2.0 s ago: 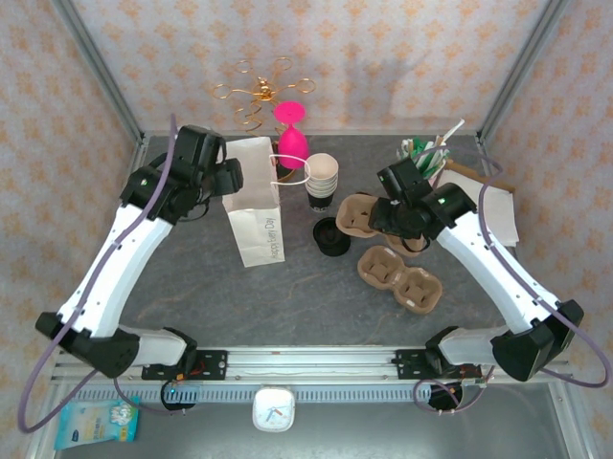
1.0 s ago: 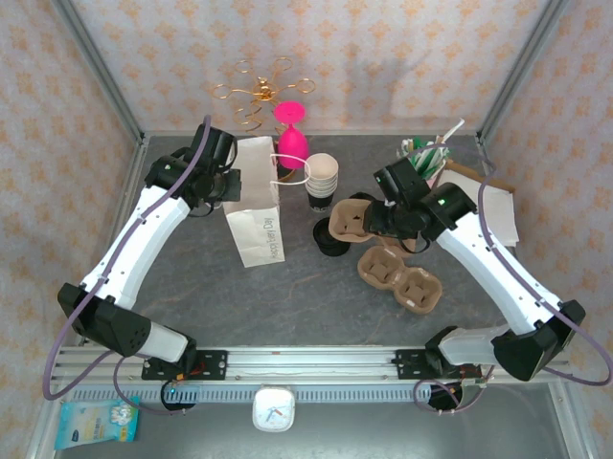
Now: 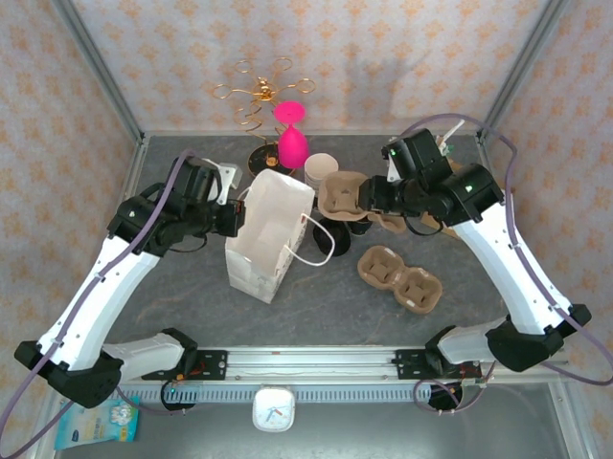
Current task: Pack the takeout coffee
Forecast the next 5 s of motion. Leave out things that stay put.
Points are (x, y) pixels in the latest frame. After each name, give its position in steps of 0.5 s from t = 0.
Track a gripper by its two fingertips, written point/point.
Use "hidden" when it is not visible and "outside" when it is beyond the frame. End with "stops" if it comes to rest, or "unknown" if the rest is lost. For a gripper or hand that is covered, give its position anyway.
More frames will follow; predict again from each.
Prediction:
white printed paper bag: (267, 236) (269, 243) (265, 243) (266, 243) (266, 244) (266, 244) (266, 243) (261, 237) (251, 228) (245, 222) (244, 222)
brown pulp cup carrier: (364, 202) (352, 196) (336, 187) (301, 186) (275, 186) (265, 192) (263, 198) (260, 198) (256, 193) (251, 189) (245, 184)
robot's left gripper: (242, 214)/(242, 214) (250, 218)/(251, 218) (219, 193)/(241, 195) (184, 241)/(206, 225) (213, 241)/(225, 222) (221, 243)/(232, 228) (219, 241)/(228, 234) (217, 228)/(225, 225) (204, 221)/(222, 215) (184, 231)/(206, 219) (190, 226)/(207, 214)
robot's right gripper: (363, 198)/(378, 200) (351, 192)/(366, 193) (337, 185)/(351, 185) (295, 181)/(309, 180) (274, 185)/(287, 183) (264, 185)/(277, 183) (257, 195)/(270, 192) (265, 208)/(279, 205) (263, 194)/(277, 192) (248, 187)/(262, 184) (243, 180)/(257, 177)

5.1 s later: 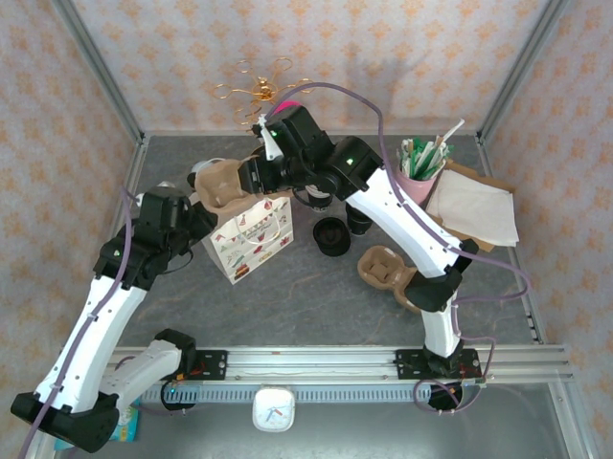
white printed paper bag: (244, 222) (244, 222) (246, 226) (251, 234) (252, 238) stops
brown pulp cup carrier: (243, 184) (239, 180) (237, 183) (248, 194) (252, 204) (253, 209) (253, 211) (253, 216) stops
robot's left gripper: (191, 225)/(208, 213) (197, 220)/(203, 216) (206, 220)/(207, 219) (206, 228)/(207, 227) (203, 230)/(208, 227) (198, 230)/(207, 226) (201, 228)/(204, 226) (205, 229)/(206, 229) (208, 232)/(208, 232) (210, 235)/(211, 235) (206, 232)/(207, 232)
robot's right gripper: (243, 180)/(257, 177) (239, 177)/(252, 174) (235, 180)/(249, 177) (244, 191)/(257, 189) (252, 197)/(264, 195) (255, 208)/(268, 205) (253, 208)/(265, 206) (251, 209)/(263, 208) (249, 209)/(261, 207) (245, 206)/(256, 204) (253, 217)/(264, 216)

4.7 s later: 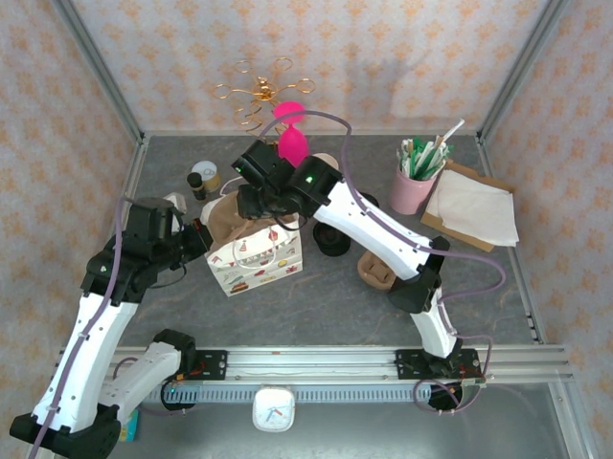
brown pulp cup carrier: (252, 214) (255, 220) (256, 217) (260, 226) (261, 234) (261, 240) (261, 242) (262, 243) (263, 244) hidden hidden
robot's left gripper: (208, 235)/(209, 235) (212, 232)/(212, 232) (220, 234)/(220, 234) (214, 232)/(215, 232) (219, 234)/(221, 233) (221, 234)/(223, 233) (223, 234)/(225, 233) (223, 234)/(225, 233) (221, 233)/(223, 232) (215, 237)/(221, 232) (183, 224)/(206, 210)
robot's right gripper: (245, 207)/(256, 206) (252, 214)/(263, 213) (250, 207)/(261, 206) (256, 215)/(267, 213) (257, 226)/(269, 224) (255, 228)/(266, 225) (252, 228)/(266, 224) (248, 230)/(267, 224) (247, 224)/(270, 217) (246, 224)/(273, 216) (244, 214)/(276, 207)

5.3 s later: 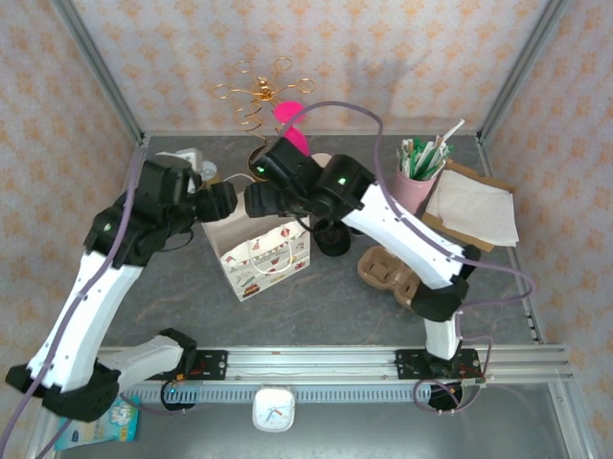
robot's left gripper: (200, 197)/(229, 192) (234, 186)/(260, 190) (246, 193)/(253, 194) (237, 213)/(237, 213) (233, 215)/(234, 215) (232, 216)/(232, 215) (236, 221)/(236, 220) (221, 226)/(230, 214) (210, 216)/(229, 204) (212, 213)/(238, 207) (213, 208)/(244, 205)
robot's right gripper: (255, 202)/(288, 199) (282, 205)/(315, 205) (279, 204)/(312, 204) (277, 204)/(310, 204) (267, 198)/(301, 198) (260, 206)/(282, 205) (264, 219)/(270, 219) (254, 215)/(271, 214) (273, 189)/(293, 190) (304, 183)/(328, 186) (353, 182)/(383, 189)

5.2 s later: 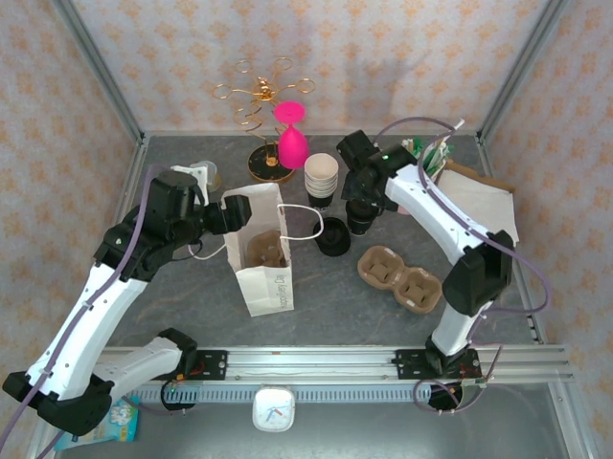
robot's left gripper: (214, 206)/(245, 203) (214, 206)/(246, 203) (213, 206)/(245, 202) (212, 206)/(244, 202) (210, 207)/(242, 203) (210, 210)/(241, 205) (208, 213)/(240, 208) (208, 215)/(239, 210) (206, 215)/(237, 209) (206, 215)/(236, 209) (204, 220)/(232, 213)
robot's right gripper: (356, 194)/(386, 200) (348, 201)/(378, 207) (349, 204)/(377, 210) (346, 205)/(375, 208) (344, 204)/(375, 201) stops

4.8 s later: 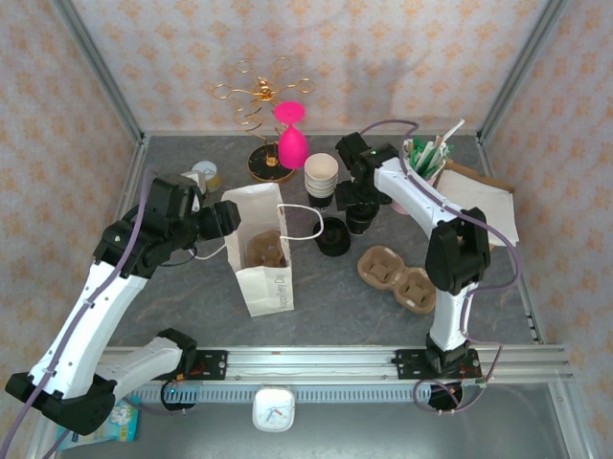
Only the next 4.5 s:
white printed paper bag: (262, 250) (262, 250) (262, 250) (262, 250) (261, 249) (257, 249) (253, 249) (279, 237) (282, 245) (282, 245)
brown pulp cup carrier: (267, 262) (267, 262) (267, 262) (267, 262) (265, 262) (255, 264) (245, 265) (285, 251) (286, 257) (286, 257)
black lidded coffee cup: (360, 212) (361, 212) (361, 212) (362, 213) (361, 209) (356, 204) (351, 199) (352, 186) (351, 185) (355, 179)
robot's left gripper: (204, 219)/(233, 213) (204, 220)/(231, 213) (204, 220)/(230, 213) (203, 229)/(228, 221) (220, 230)/(233, 225) (227, 226)/(228, 226) (226, 216)/(226, 216) (240, 215)/(240, 214) (240, 230)/(243, 212) (214, 189)/(233, 177)
robot's right gripper: (347, 206)/(377, 201) (347, 206)/(375, 202) (350, 206)/(373, 202) (353, 205)/(375, 202) (352, 202)/(373, 200) (345, 191)/(368, 189) (346, 189)/(370, 188) (349, 176)/(373, 177) (350, 174)/(374, 175) (356, 169)/(381, 169)

